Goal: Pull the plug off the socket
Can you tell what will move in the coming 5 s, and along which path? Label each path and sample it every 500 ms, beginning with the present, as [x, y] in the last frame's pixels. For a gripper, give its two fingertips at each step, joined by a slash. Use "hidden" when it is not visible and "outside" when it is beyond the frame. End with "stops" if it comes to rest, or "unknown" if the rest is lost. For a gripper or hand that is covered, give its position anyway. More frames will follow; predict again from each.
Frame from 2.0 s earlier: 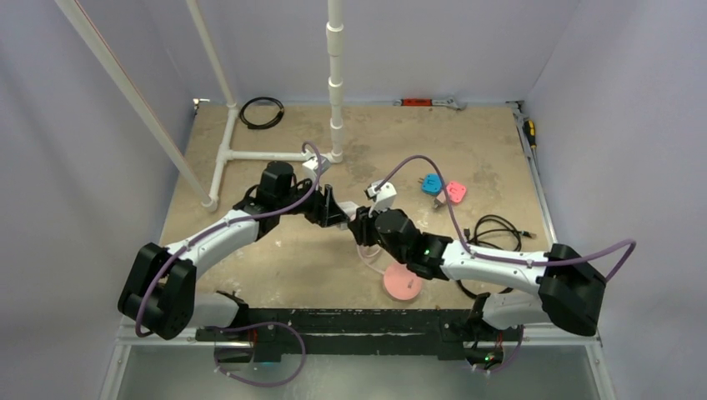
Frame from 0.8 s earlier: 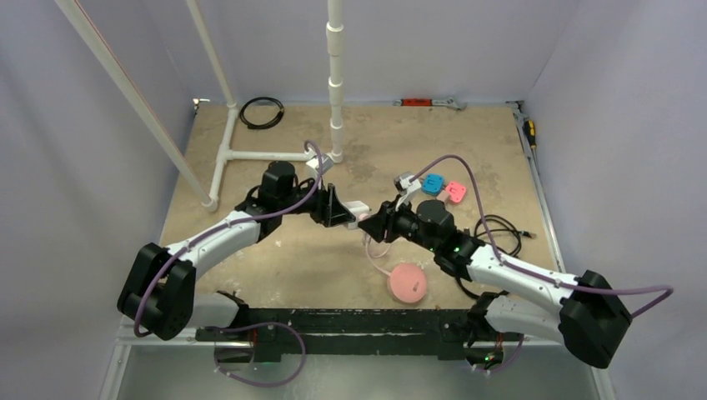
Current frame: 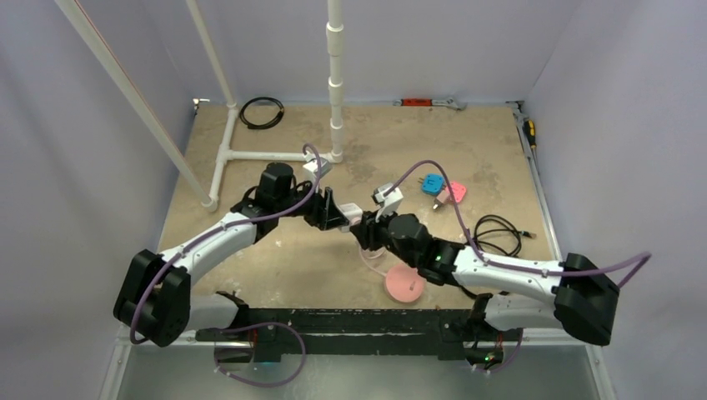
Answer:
white cube socket: [349, 214] [354, 234] [357, 230] [358, 230] [358, 230] [358, 230] [358, 230] [358, 230] [363, 229] [365, 222] [363, 221]
robot's left gripper: [338, 212]/[347, 220] [338, 212]/[338, 212] [331, 202]/[343, 208] [333, 232]/[343, 234] [337, 236]/[347, 236] [336, 233]/[346, 233] [335, 232]/[345, 232] [335, 232]/[345, 232] [339, 234]/[348, 236] [357, 235]/[365, 240] [356, 234]/[365, 240]
robot's right gripper: [350, 228]/[360, 223] [337, 226]/[337, 226] [351, 220]/[373, 211] [351, 237]/[376, 227] [350, 225]/[375, 217] [348, 225]/[374, 217] [351, 224]/[375, 216] [349, 225]/[368, 219] [355, 223]/[375, 217] stops

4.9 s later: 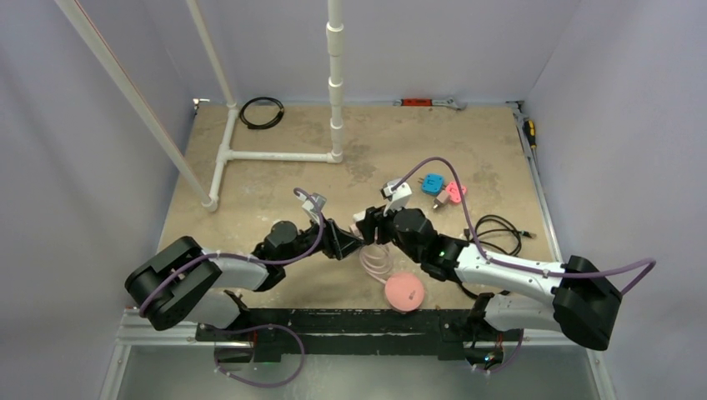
robot's left gripper: [356, 234]/[365, 240] [355, 232]/[363, 237] [358, 236]/[363, 241] [353, 241]/[358, 246] [354, 241]/[359, 246] [358, 244]/[363, 250] [355, 237]/[361, 241] [350, 229]/[362, 248] [353, 241]/[367, 257] [369, 241]/[374, 246] [356, 242]/[360, 244]

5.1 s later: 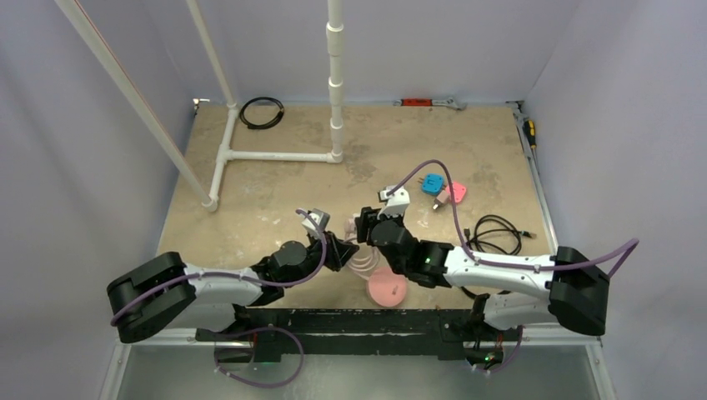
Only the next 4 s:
white cube socket: [362, 224] [329, 227] stops
pink round power strip with cord and plug: [377, 273] [367, 267] [365, 257] [375, 238] [382, 230] stops
robot's left gripper: [354, 242]/[357, 243] [345, 238]/[349, 239] [348, 227]/[352, 228] [369, 200]/[372, 202] [384, 190]/[388, 192] [370, 184]/[391, 195] [328, 161]/[356, 168] [249, 147]/[286, 149] [231, 173]/[270, 176]
robot's right gripper: [361, 216]/[381, 213] [389, 215]/[390, 215] [390, 203]/[399, 203] [394, 195]/[424, 196] [405, 195]/[436, 198] [410, 195]/[441, 198] [418, 190]/[450, 194] [444, 182]/[478, 185] [448, 185]/[482, 190]

